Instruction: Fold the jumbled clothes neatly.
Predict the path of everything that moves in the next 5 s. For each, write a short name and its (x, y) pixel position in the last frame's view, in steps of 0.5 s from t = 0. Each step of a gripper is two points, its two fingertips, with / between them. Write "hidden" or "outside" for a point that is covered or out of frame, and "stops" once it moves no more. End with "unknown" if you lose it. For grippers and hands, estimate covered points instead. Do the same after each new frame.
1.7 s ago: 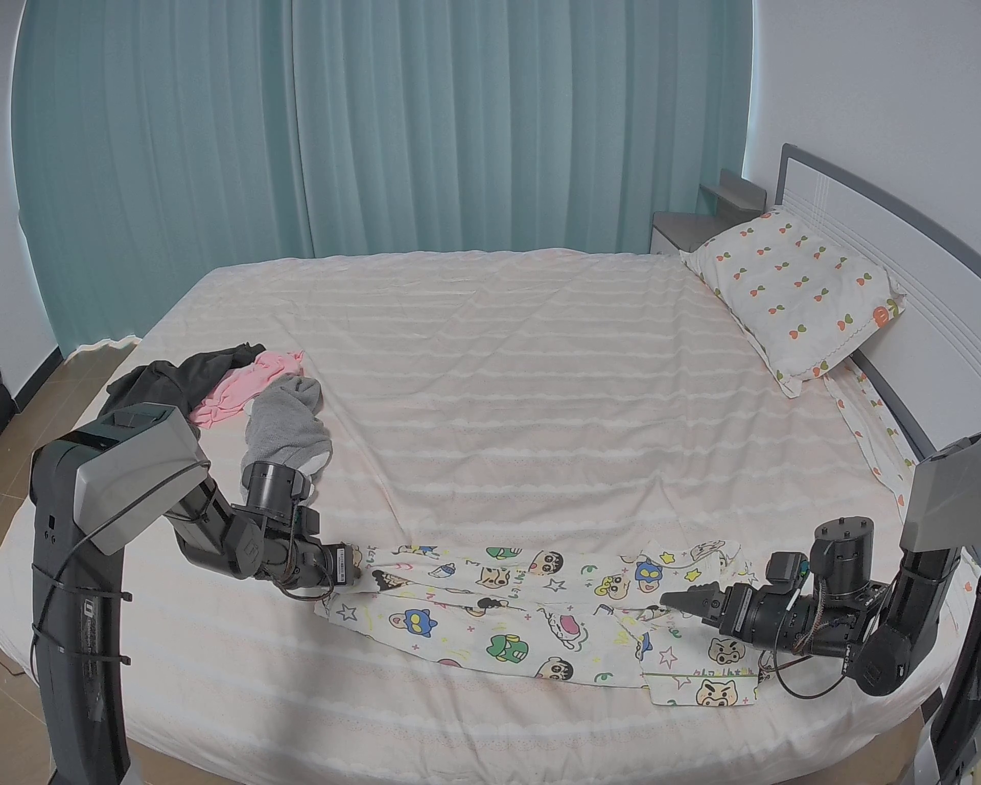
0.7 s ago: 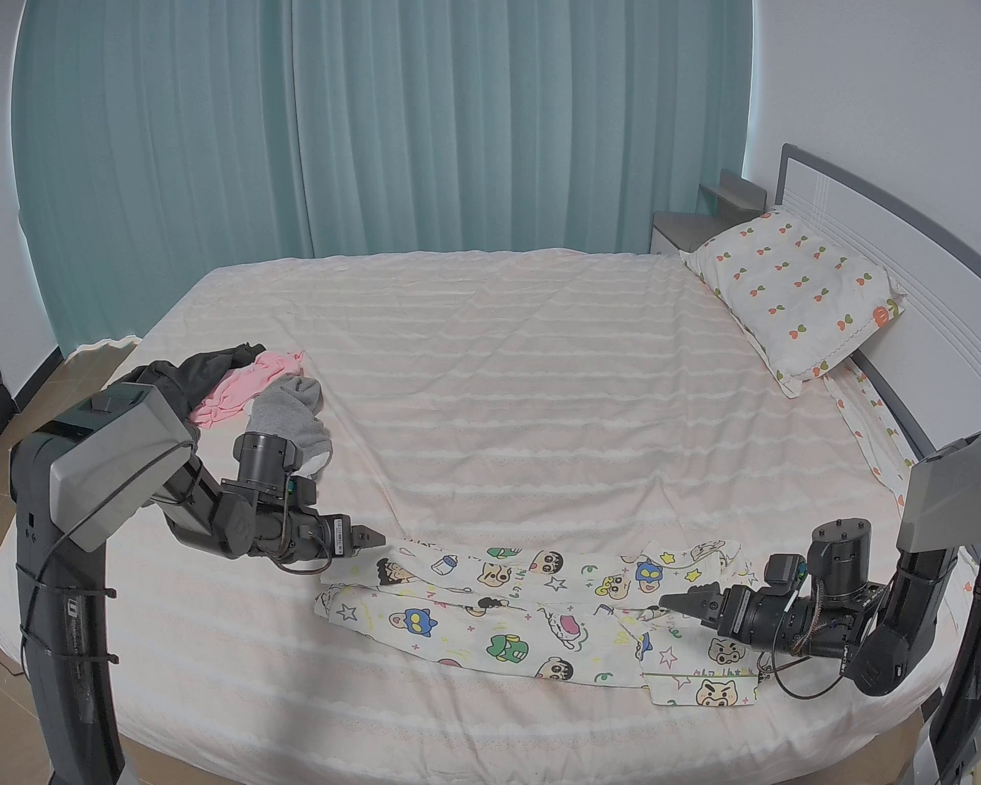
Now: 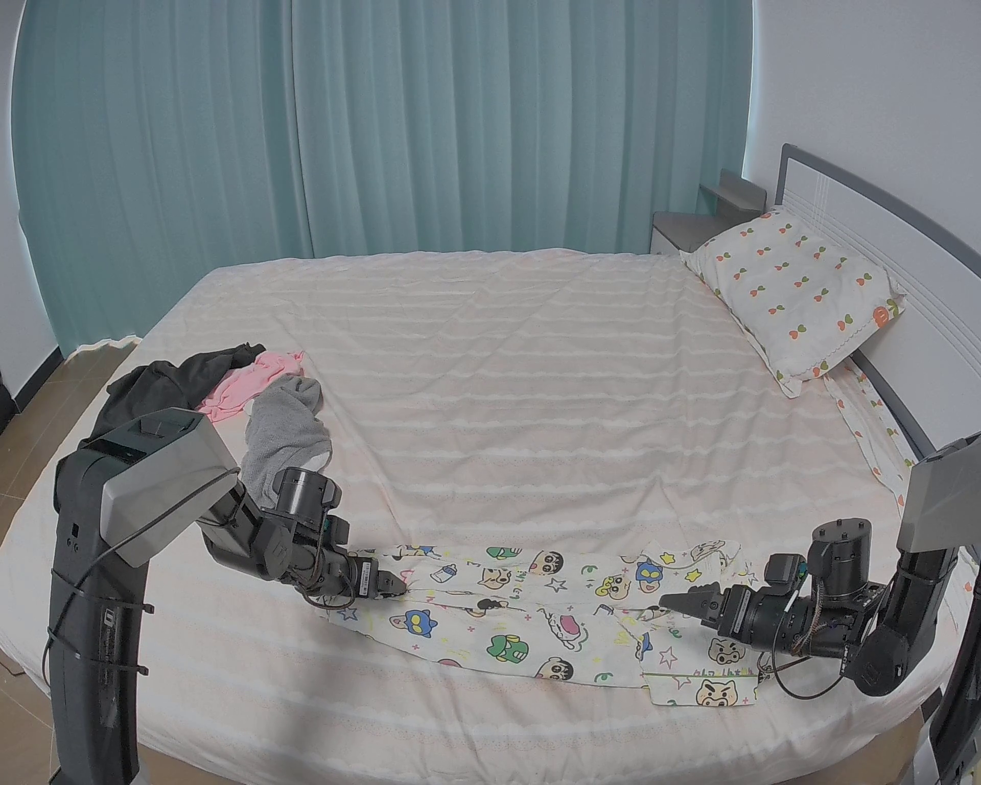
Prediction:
white cartoon-print garment: (561, 615) (554, 616) (544, 616) (510, 610) (462, 600) (407, 590) (374, 584) (426, 591) (443, 596) (460, 602) (463, 599)
robot's left gripper: (346, 584)/(403, 590) (369, 590)/(373, 590) (342, 580)/(346, 580) (301, 553)/(305, 553) (256, 537)/(259, 536) (159, 496)/(161, 494) (209, 478)/(212, 475) (399, 497)/(404, 496) (477, 532)/(488, 529) (468, 544)/(545, 527) (405, 562)/(473, 529)

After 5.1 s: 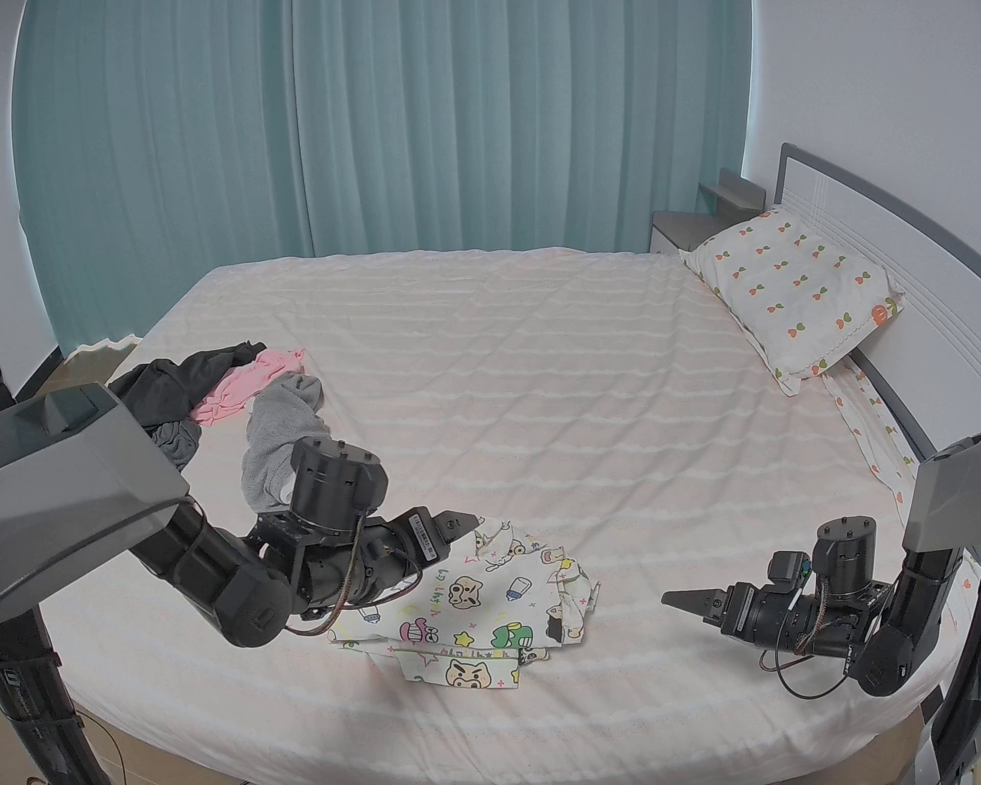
white cartoon-print garment: (463, 598) (463, 581) (489, 581) (531, 584) (532, 598) (533, 613) (533, 619) (533, 619) (533, 619) (536, 617) (540, 614)
robot's left gripper: (402, 560)/(467, 523) (390, 566)/(443, 522) (373, 565)/(419, 518) (368, 562)/(409, 513) (368, 569)/(409, 522) (368, 574)/(410, 527) (369, 576)/(411, 529) (369, 578)/(411, 532) (363, 583)/(404, 536) stops
robot's right gripper: (665, 598)/(706, 618) (658, 599)/(699, 618) (617, 537)/(661, 561) (592, 509)/(637, 535) (598, 528)/(644, 553) (598, 549)/(645, 572) (590, 561)/(639, 579) (586, 572)/(635, 584) (611, 582)/(613, 582) (615, 548)/(618, 548) (631, 530)/(633, 531)

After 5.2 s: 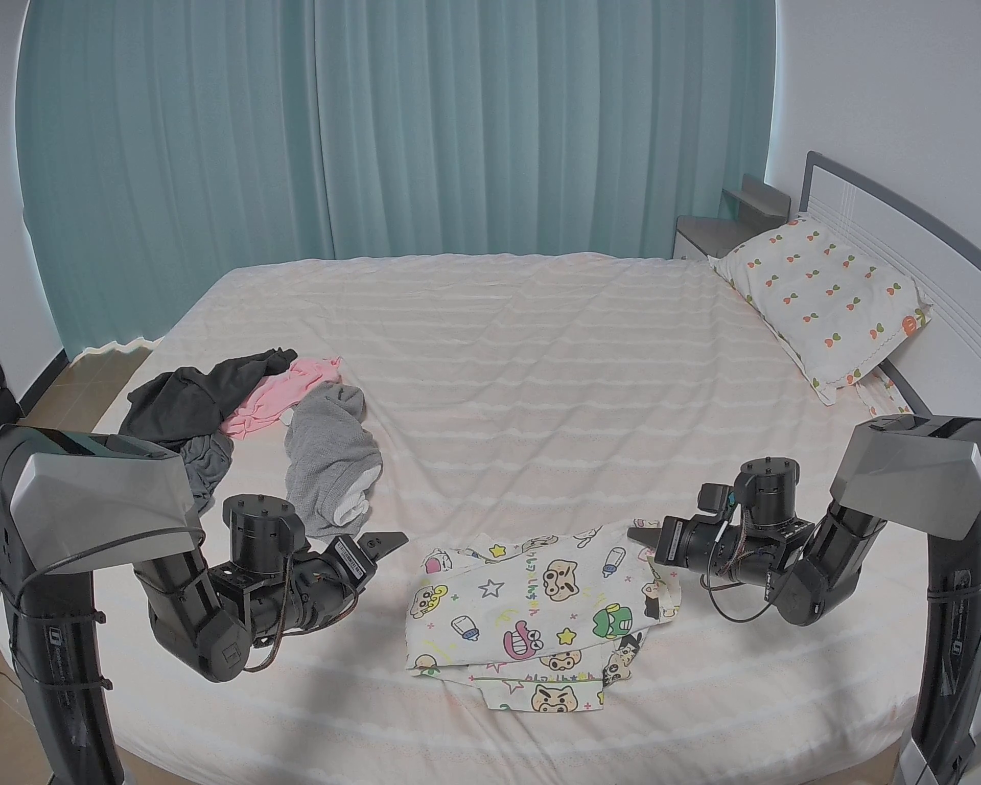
robot's left gripper: (362, 586)/(403, 540) (362, 586)/(403, 540) (363, 586)/(403, 540) (363, 587)/(404, 541) (364, 588)/(405, 542) (364, 587)/(405, 541) (364, 587)/(405, 542) (364, 590)/(407, 547) (380, 612)/(437, 591) (396, 621)/(457, 614) (418, 620)/(480, 616)
robot's right gripper: (634, 530)/(636, 530) (625, 538)/(660, 548) (624, 570)/(670, 576) (606, 602)/(654, 602) (601, 625)/(650, 621) (622, 623)/(626, 622) (638, 635)/(640, 634) (631, 656)/(658, 645) (635, 626)/(684, 611) (631, 617)/(680, 605) (629, 625)/(678, 612)

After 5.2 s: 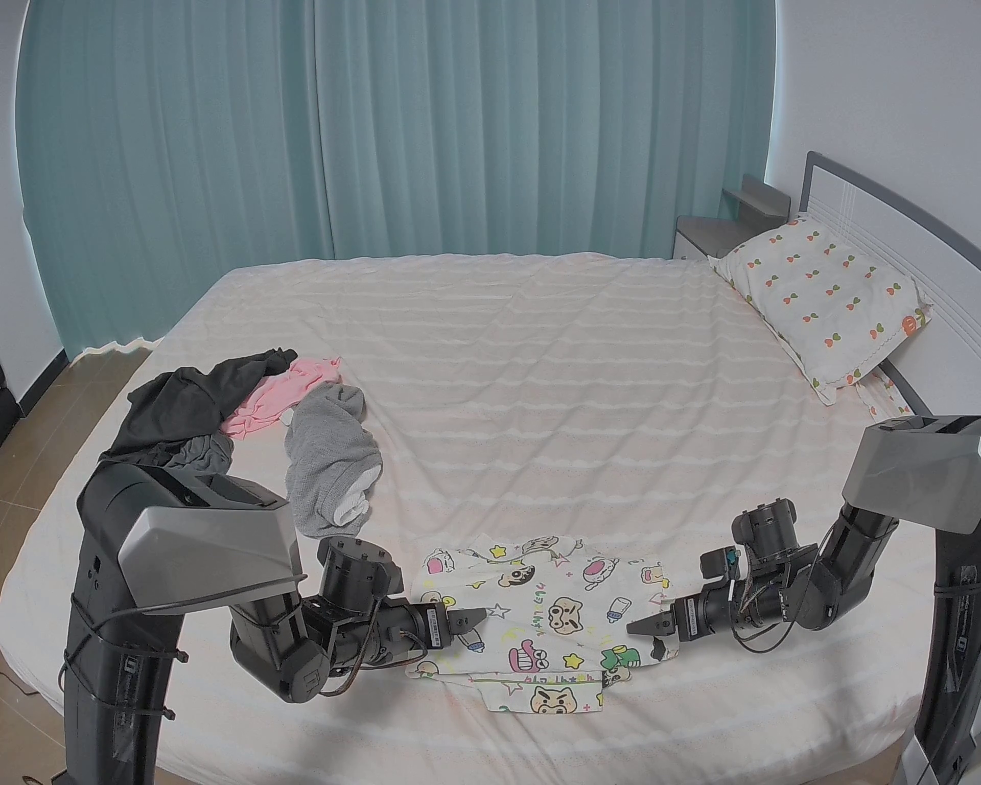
white cartoon-print garment: (540, 621) (541, 623) (521, 624) (451, 613) (388, 603) (353, 592) (325, 584) stops
robot's left gripper: (418, 613)/(481, 610) (447, 617)/(452, 617) (402, 607)/(407, 606) (334, 586)/(339, 584) (281, 576)/(285, 574) (245, 555)/(249, 552) (218, 553)/(230, 540) (205, 542)/(237, 505) (186, 468)/(213, 435) (158, 515)/(167, 510) (126, 656)/(172, 736)
robot's right gripper: (629, 626)/(678, 613) (630, 626)/(679, 613) (631, 617)/(679, 605) (631, 614)/(679, 605) (630, 614)/(679, 604) (630, 614)/(679, 605) (629, 607)/(678, 598) (660, 523)/(712, 524) (792, 485)/(841, 487) (907, 587)/(952, 568) (924, 647)/(979, 603)

